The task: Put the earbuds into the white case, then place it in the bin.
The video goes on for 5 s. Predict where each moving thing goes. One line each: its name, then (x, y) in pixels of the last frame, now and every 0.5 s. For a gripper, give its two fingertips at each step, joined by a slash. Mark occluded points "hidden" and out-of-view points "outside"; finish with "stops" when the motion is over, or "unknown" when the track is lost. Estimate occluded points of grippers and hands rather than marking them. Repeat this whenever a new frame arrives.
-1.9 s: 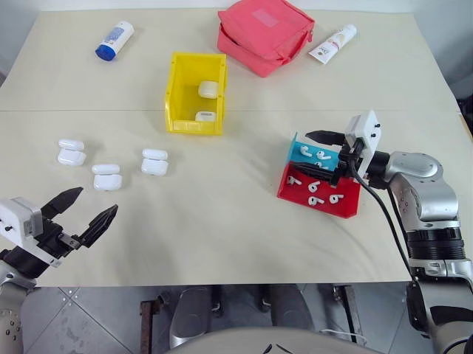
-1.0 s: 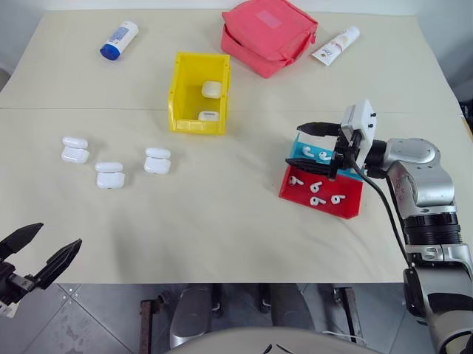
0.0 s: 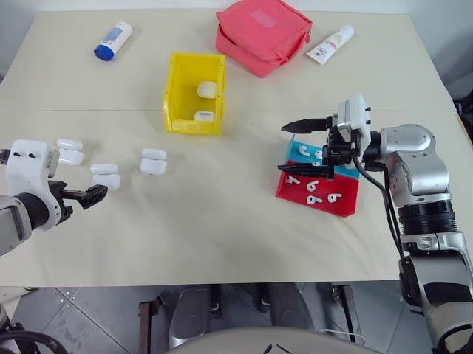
white earbud charging case: (106, 177) (107, 176) (108, 176) (107, 175) (136, 150) (193, 103) (253, 157) (268, 196) (271, 204) (259, 206) (256, 207)
white earbud: (313, 200) (314, 200) (315, 200) (315, 200) (317, 201) (320, 201) stops
white earbud: (334, 198) (334, 198) (335, 198) (335, 198) (337, 199) (341, 200) (343, 200) (344, 201) (343, 201) (341, 199) hidden
white earbud: (304, 150) (304, 151) (305, 151) (306, 151) (308, 151) (311, 152) stops
left gripper: (65, 185)/(107, 189) (74, 182)/(114, 185) (82, 179)/(121, 181) (88, 179)/(123, 181) (122, 151)/(151, 165) (185, 97)/(208, 133) (251, 142)/(257, 183) (267, 180)/(270, 218) (270, 189)/(273, 226) (258, 192)/(262, 228) (254, 194)/(259, 229)
right gripper: (281, 129)/(278, 167) (281, 131)/(278, 169) (282, 133)/(278, 170) (282, 133)/(278, 171) (290, 130)/(285, 169) (305, 126)/(298, 166) (337, 151)/(326, 189) (350, 181)/(337, 213) (341, 190)/(327, 215) (324, 194)/(319, 215) (319, 195)/(316, 211)

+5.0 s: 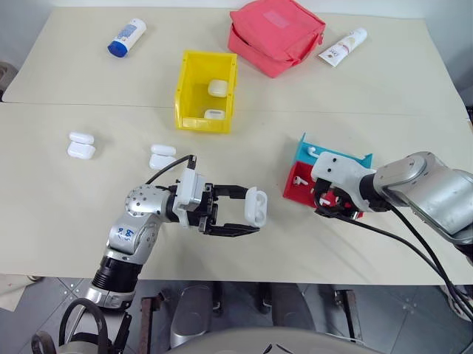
white earbud charging case: (256, 207) (255, 206) (254, 205) (259, 198) (259, 184) (256, 181) (256, 187) (256, 192) stops
white earbud: (321, 201) (320, 196) (310, 183) (287, 165) (268, 164) (264, 169) (265, 175) (265, 181) (265, 183) stops
left gripper: (254, 194)/(259, 229) (253, 193)/(259, 228) (253, 192)/(258, 227) (258, 184)/(262, 220) (258, 171)/(264, 209) (256, 169)/(263, 208) (256, 173)/(262, 212) (256, 178)/(261, 217) (255, 179)/(260, 218) (253, 178)/(258, 216) (252, 178)/(256, 216)
right gripper: (319, 195)/(316, 211) (319, 192)/(317, 202) (313, 178)/(307, 190) (287, 160)/(282, 174) (265, 157)/(261, 174) (262, 162)/(258, 177) (262, 167)/(259, 183) (262, 173)/(260, 189) (260, 174)/(258, 192) (257, 169)/(256, 191) (254, 165)/(253, 190)

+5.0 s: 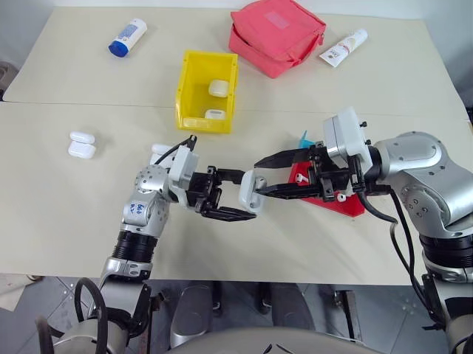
white earbud charging case: (253, 192) (251, 183) (244, 174) (243, 174) (255, 175) (259, 178) (260, 185) (262, 194) stops
white earbud: (261, 183) (302, 219) (348, 254) (373, 277) (376, 280) stops
left gripper: (252, 178)/(256, 216) (250, 172)/(256, 207) (243, 165)/(250, 198) (242, 165)/(250, 196) (253, 165)/(261, 198) (257, 168)/(265, 200) (258, 174)/(266, 208) (260, 181)/(268, 217) stops
right gripper: (254, 165)/(253, 190) (271, 161)/(270, 186) (297, 162)/(293, 185) (332, 177)/(326, 197) (361, 192)/(355, 211) (361, 191)/(356, 210) (355, 189)/(352, 208) (354, 191)/(351, 207) (350, 192)/(348, 209) (348, 192)/(345, 207) (347, 192)/(344, 204)

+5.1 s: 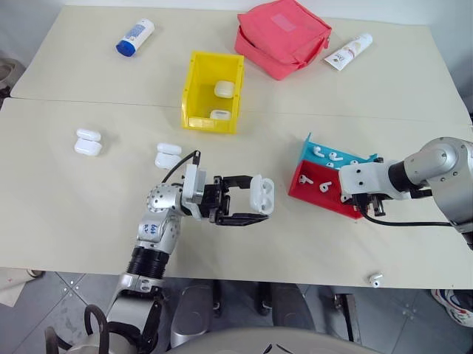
white earbud charging case: (262, 195) (261, 192) (261, 190) (258, 183) (258, 180) (257, 177) (256, 178) stops
white earbud: (346, 198) (345, 194) (346, 192) (327, 161) (293, 160) (259, 159) (260, 159) (262, 160) (262, 161) (265, 167) (262, 167)
left gripper: (261, 181)/(268, 217) (259, 180)/(267, 215) (259, 178)/(267, 212) (256, 172)/(263, 206) (256, 169)/(263, 204) (256, 166)/(264, 202) (255, 167)/(263, 204) (254, 167)/(261, 203) stops
right gripper: (347, 192)/(344, 203) (346, 189)/(343, 199) (347, 187)/(344, 198) (325, 156)/(322, 167) (291, 153)/(288, 166) (256, 150)/(253, 164) (258, 150)/(255, 164) (260, 152)/(257, 165) (260, 152)/(257, 165) (264, 159)/(261, 173) (261, 159)/(257, 173)

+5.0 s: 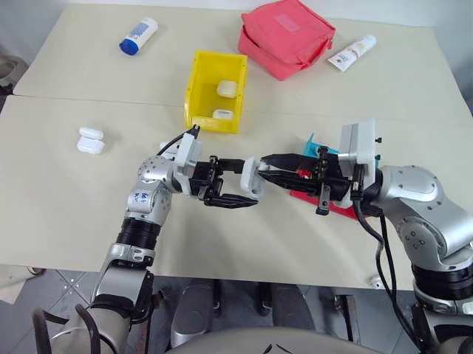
white earbud charging case: (253, 178) (256, 184) (257, 183) (258, 179) (258, 176) (256, 169) (250, 156) (255, 149) (254, 155) (252, 163) (252, 173)
white earbud: (262, 167) (263, 175) (264, 176) (264, 173) (264, 169) (261, 163) (255, 148) (260, 143) (259, 147) (257, 156) (256, 165)
left gripper: (252, 167)/(259, 202) (255, 172)/(261, 207) (257, 171)/(262, 206) (257, 168)/(262, 202) (257, 165)/(262, 199) (254, 159)/(259, 192) (249, 148)/(256, 179) (254, 143)/(262, 174) (253, 147)/(261, 179) (251, 154)/(260, 187) (251, 163)/(259, 197)
right gripper: (261, 159)/(257, 173) (260, 166)/(259, 180) (261, 166)/(260, 182) (262, 160)/(261, 181) (263, 153)/(263, 180) (298, 156)/(293, 182) (368, 179)/(356, 201) (393, 166)/(373, 185) (361, 138)/(338, 152) (339, 135)/(319, 150) (327, 139)/(310, 150)

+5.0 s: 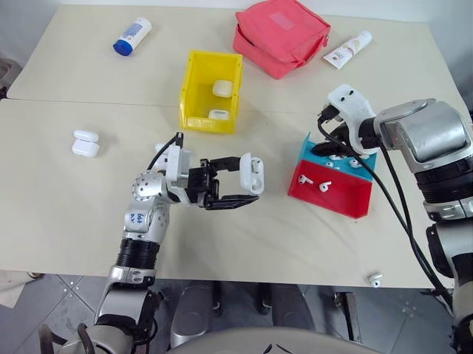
white earbud charging case: (252, 173) (244, 176) (242, 175) (242, 173) (241, 169) (253, 155) (256, 155) (255, 156) (253, 158) stops
white earbud: (256, 165) (248, 167) (247, 167) (245, 164) (245, 161) (259, 148) (261, 148) (261, 149) (262, 150) (261, 150) (258, 148)
white earbud: hidden hidden hidden hidden hidden (279, 137) (258, 150) (259, 158) (259, 165) stops
left gripper: (251, 163)/(259, 197) (242, 165)/(251, 199) (241, 165)/(250, 199) (239, 163)/(250, 196) (239, 159)/(248, 192) (251, 146)/(258, 180) (256, 145)/(263, 181) (254, 147)/(262, 183) (253, 150)/(262, 184) (252, 150)/(261, 185) (249, 148)/(256, 183)
right gripper: (327, 139)/(310, 150) (320, 144)/(305, 156) (316, 146)/(303, 156) (312, 143)/(305, 149) (303, 122)/(298, 129) (278, 130)/(273, 142) (258, 143)/(253, 155) (258, 150)/(254, 163) (259, 158)/(255, 172) (258, 159)/(254, 173) (256, 156)/(253, 184)

